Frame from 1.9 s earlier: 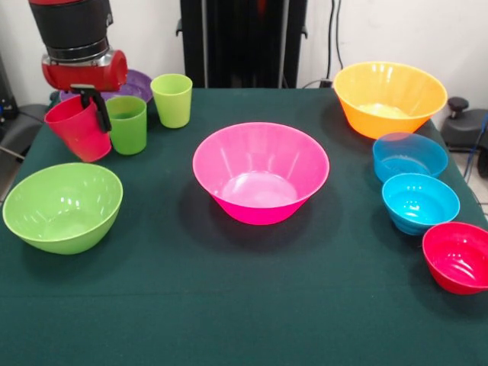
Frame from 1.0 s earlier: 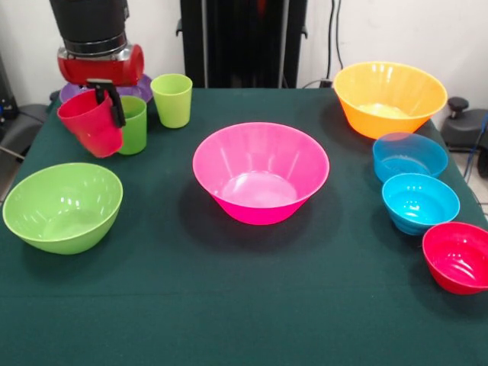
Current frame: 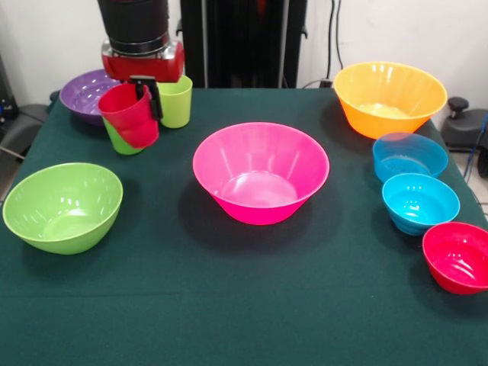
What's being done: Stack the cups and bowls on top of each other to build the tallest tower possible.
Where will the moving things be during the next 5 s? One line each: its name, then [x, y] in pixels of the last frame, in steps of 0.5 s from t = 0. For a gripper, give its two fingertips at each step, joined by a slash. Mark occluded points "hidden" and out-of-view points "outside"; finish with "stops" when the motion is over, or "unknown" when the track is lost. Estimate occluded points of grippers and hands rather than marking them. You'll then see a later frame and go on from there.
red plastic cup: [130, 115] [144, 111] [157, 111] [171, 111] [185, 109] [194, 107] [203, 107] [206, 108] [207, 108] [212, 105] [203, 101]
gripper: [154, 119]/[154, 119] [169, 115]/[169, 115] [180, 115]/[180, 115] [194, 118]/[194, 118] [207, 115]/[207, 115] [217, 115]/[217, 115] [224, 113]/[224, 113] [230, 116]/[230, 116] [228, 115]/[228, 115] [233, 113]/[233, 113] [227, 109]/[227, 109]

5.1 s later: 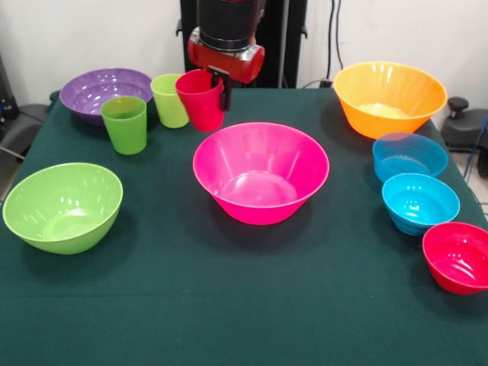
red plastic cup: [201, 100] [172, 98] [153, 97] [152, 97] [152, 97] [152, 96] [167, 142] stops
gripper: [216, 108]/[216, 108] [188, 106]/[188, 106] [173, 106]/[173, 106] [172, 106]/[172, 106] [172, 106]/[172, 106] [171, 105]/[171, 105] [170, 109]/[149, 99] [152, 106]/[133, 96] [155, 107]/[136, 97] [176, 117]/[155, 108] [196, 133]/[175, 125]

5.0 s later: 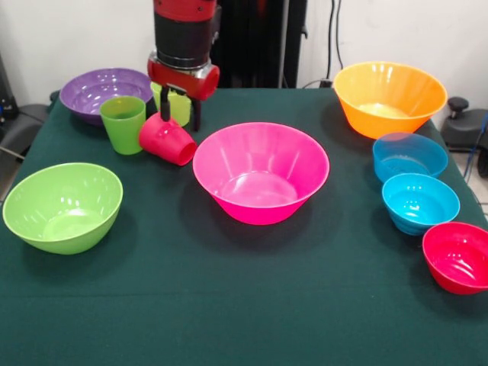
red plastic cup: [167, 139] [166, 139] [161, 141] [151, 147] stops
large pink bowl: [261, 172] [265, 175] [268, 176] [268, 176] [272, 183] [272, 184] [272, 185] [272, 185] [272, 185] [270, 183] [265, 181]
gripper: [194, 131]/[173, 124] [211, 142]/[189, 136] [218, 149]/[197, 143] [219, 150]/[197, 143] [214, 143]/[193, 136] [226, 127]/[204, 120] [240, 123]/[217, 116] [250, 134]/[228, 128] [264, 147]/[242, 141] [270, 155]/[248, 149] [270, 153]/[248, 147]

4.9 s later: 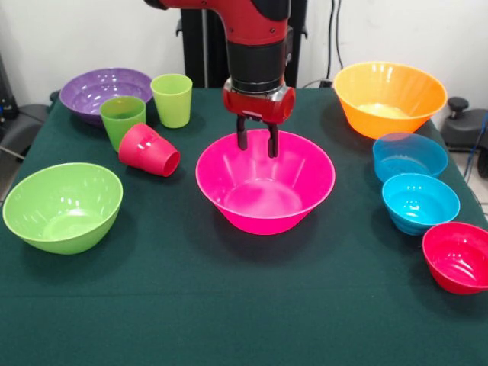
gripper: [270, 155]/[249, 149] [263, 146]/[240, 140] [251, 138]/[228, 132] [226, 133]/[204, 125] [218, 133]/[196, 125] [218, 133]/[196, 126] [221, 136]/[200, 128] [223, 137]/[201, 129] [223, 137]/[201, 130] [225, 141]/[204, 133] [226, 141]/[205, 134]

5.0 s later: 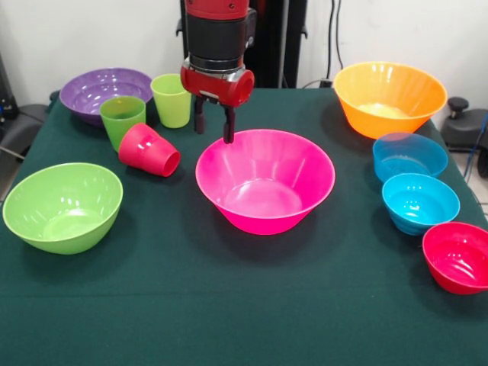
large pink bowl: [265, 181] [265, 181] [265, 181] [265, 181] [265, 181] [265, 181] [264, 180] [262, 178] [263, 176] [265, 174] [271, 152]
gripper: [226, 141]/[205, 134] [225, 143]/[204, 136] [228, 148]/[207, 141] [233, 154]/[212, 147] [234, 156]/[214, 149] [233, 158]/[213, 151] [235, 162]/[215, 156] [226, 160]/[223, 160] [225, 161]/[222, 160] [225, 155]/[224, 154] [223, 135]/[223, 135]

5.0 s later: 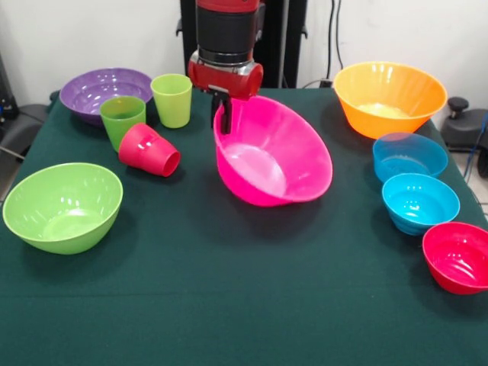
large pink bowl: [271, 152] [264, 146] [263, 143] [265, 137] [262, 128] [261, 119] [251, 115] [241, 105] [222, 101] [207, 100] [200, 100]
gripper: [222, 131]/[222, 131] [219, 121]/[219, 121] [217, 119]/[217, 119] [217, 118]/[217, 118] [215, 105]/[215, 105] [214, 96]/[214, 96] [204, 91]/[204, 91] [198, 77]/[198, 77] [182, 69]/[182, 69] [164, 69]/[164, 69] [162, 66]/[162, 66]

